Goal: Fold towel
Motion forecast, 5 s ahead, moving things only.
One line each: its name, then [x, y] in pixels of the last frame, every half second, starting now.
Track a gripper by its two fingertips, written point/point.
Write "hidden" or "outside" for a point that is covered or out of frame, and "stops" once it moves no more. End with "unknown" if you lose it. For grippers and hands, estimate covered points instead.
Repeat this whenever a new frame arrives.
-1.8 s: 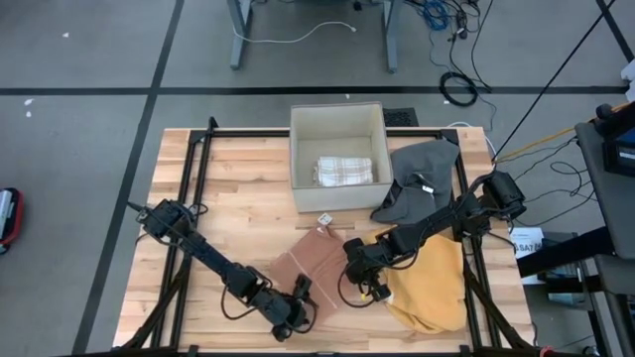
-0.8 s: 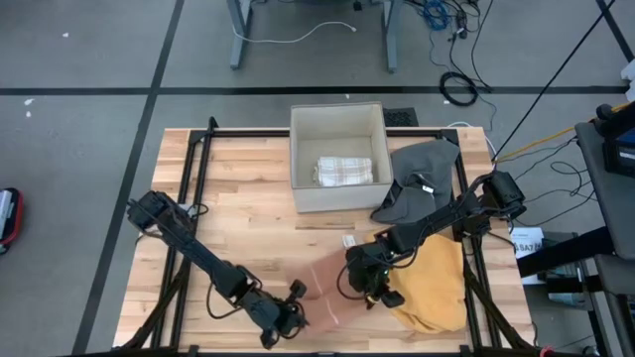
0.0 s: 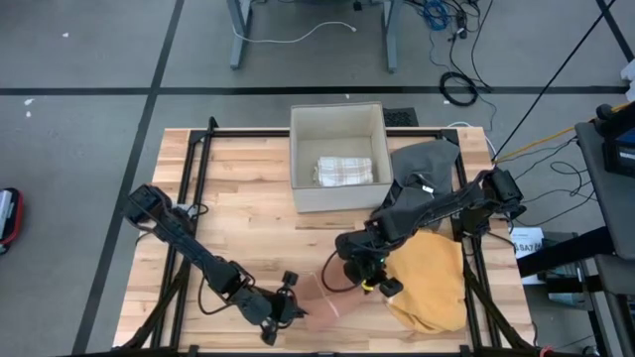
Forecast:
pink towel: [333, 288] [336, 284] [338, 281] [339, 282] [340, 282] [341, 283] [340, 282] [338, 281] [338, 280] [337, 277] [336, 274]
robot's left gripper: [307, 318]/[307, 318] [310, 309]/[310, 310] [314, 304]/[314, 304] [314, 303]/[314, 303] [315, 300]/[315, 300] [316, 298]/[316, 298] [317, 296]/[317, 296] [318, 295]/[318, 295] [318, 296]/[318, 296] stops
robot's right gripper: [365, 293]/[365, 293] [352, 271]/[352, 271] [349, 264]/[343, 255] [350, 262]/[341, 248] [345, 293]/[332, 279] [335, 304]/[322, 289] [331, 304]/[321, 287] [328, 306]/[319, 287] [327, 306]/[317, 283] [323, 297]/[314, 277] [322, 293]/[318, 286]

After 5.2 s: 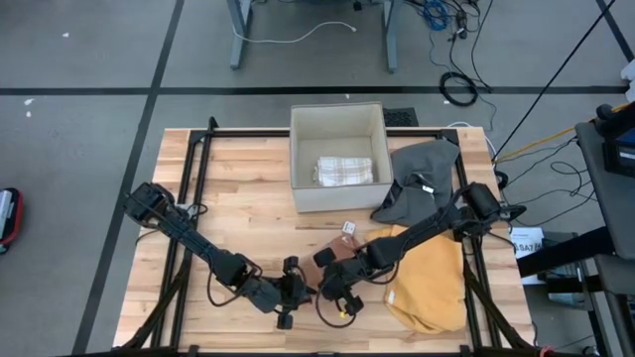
robot's left gripper: [316, 295]/[315, 303] [301, 290]/[298, 306] [295, 267]/[295, 281] [302, 264]/[301, 278] [303, 263]/[302, 276] [303, 262]/[302, 275] [303, 262]/[302, 276] [303, 262]/[302, 276] [303, 263]/[302, 276] [296, 264]/[295, 278] [298, 273]/[296, 288]
robot's right gripper: [321, 293]/[320, 292] [329, 293]/[329, 293] [325, 292]/[325, 292] [320, 280]/[320, 280] [324, 282]/[324, 282] [333, 292]/[333, 292] [327, 285]/[324, 283] [326, 287]/[315, 277] [314, 274]/[304, 262] [305, 271]/[296, 259] [309, 269]/[300, 257]

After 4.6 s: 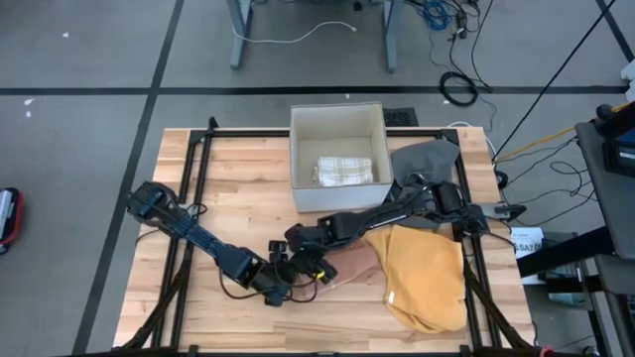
pink towel: [336, 266] [336, 266] [335, 266] [333, 267] [331, 268] [328, 269] [326, 272] [325, 274] [326, 275] [327, 277] [330, 279]
robot's left gripper: [294, 264]/[293, 278] [304, 274]/[301, 289] [321, 280]/[316, 294] [313, 281]/[309, 295] [297, 282]/[291, 294] [297, 284]/[288, 294] [294, 288]/[284, 297] [295, 289]/[285, 299] [311, 286]/[302, 297] [328, 256]/[324, 267] [344, 254]/[340, 264]
robot's right gripper: [304, 272]/[295, 259] [312, 268]/[303, 255] [345, 257]/[337, 243] [362, 249]/[356, 235] [359, 292]/[352, 279] [374, 281]/[367, 267] [357, 279]/[351, 264] [357, 288]/[352, 274] [356, 287]/[350, 274] [357, 289]/[353, 281] [359, 290]/[358, 290]

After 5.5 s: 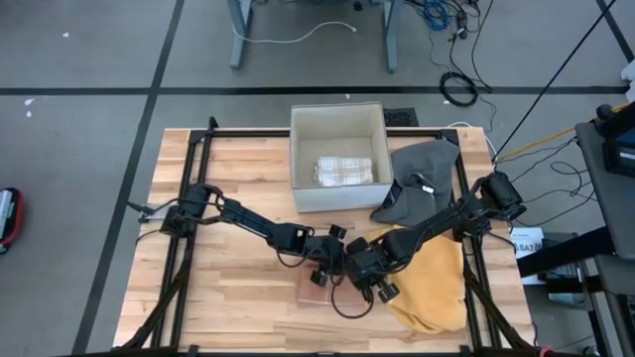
robot's left gripper: [346, 256]/[342, 266] [346, 259]/[341, 269] [346, 260]/[341, 270] [331, 252]/[327, 261] [320, 256]/[316, 266] [284, 252]/[279, 262] [295, 258]/[289, 267] [292, 258]/[290, 262] [283, 261]/[283, 261] [279, 264]/[279, 265] [280, 253]/[277, 261]
robot's right gripper: [363, 280]/[363, 280] [354, 260]/[354, 259] [355, 256]/[355, 256] [353, 259]/[350, 254] [353, 262]/[349, 256] [353, 262]/[349, 256] [353, 262]/[349, 256] [353, 262]/[349, 256] [352, 263]/[348, 256] [352, 264]/[348, 257] [353, 271]/[346, 259]

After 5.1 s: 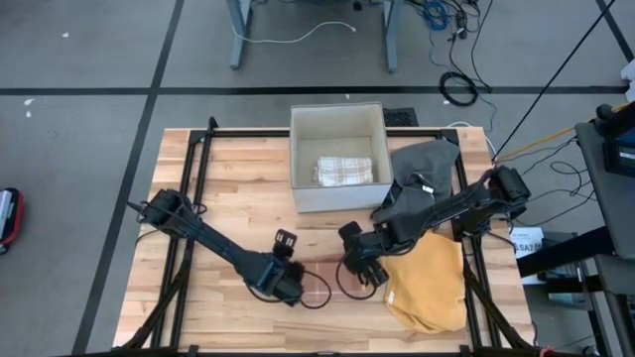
pink towel: [325, 277] [327, 276] [328, 275] [329, 274] [330, 272] [331, 270] stops
robot's left gripper: [288, 250]/[285, 258] [318, 272]/[314, 281] [315, 268]/[312, 276] [313, 264]/[310, 273] [316, 263]/[313, 272] [317, 260]/[314, 268] [319, 258]/[315, 266] [311, 277]/[307, 285] [308, 279]/[301, 295] [308, 268]/[304, 280] [307, 271]/[306, 274]
robot's right gripper: [353, 270]/[345, 258] [355, 280]/[348, 267] [355, 278]/[347, 266] [364, 264]/[354, 251] [362, 276]/[353, 263] [346, 287]/[339, 274] [345, 284]/[338, 272] [355, 286]/[348, 273] [357, 286]/[350, 273] [361, 287]/[354, 274] [363, 294]/[356, 281]

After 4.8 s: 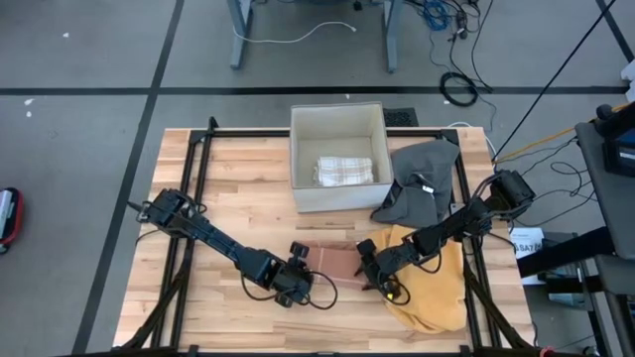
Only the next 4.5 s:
pink towel: [331, 266] [331, 265] [332, 265] [334, 263] [336, 256] [341, 205] [346, 154] [347, 132] [341, 155] [337, 160]
robot's left gripper: [307, 270]/[306, 275] [307, 273]/[306, 277] [325, 272]/[320, 290] [333, 265]/[330, 277] [331, 263]/[331, 264] [334, 232]/[334, 234] [337, 155]/[337, 156] [345, 110]/[346, 111] [340, 140]/[340, 142] [337, 155]/[334, 166]
robot's right gripper: [362, 289]/[355, 276] [362, 291]/[356, 278] [362, 290]/[355, 277] [361, 289]/[354, 276] [360, 290]/[354, 276] [368, 288]/[362, 274] [375, 289]/[369, 276] [375, 287]/[369, 273] stops

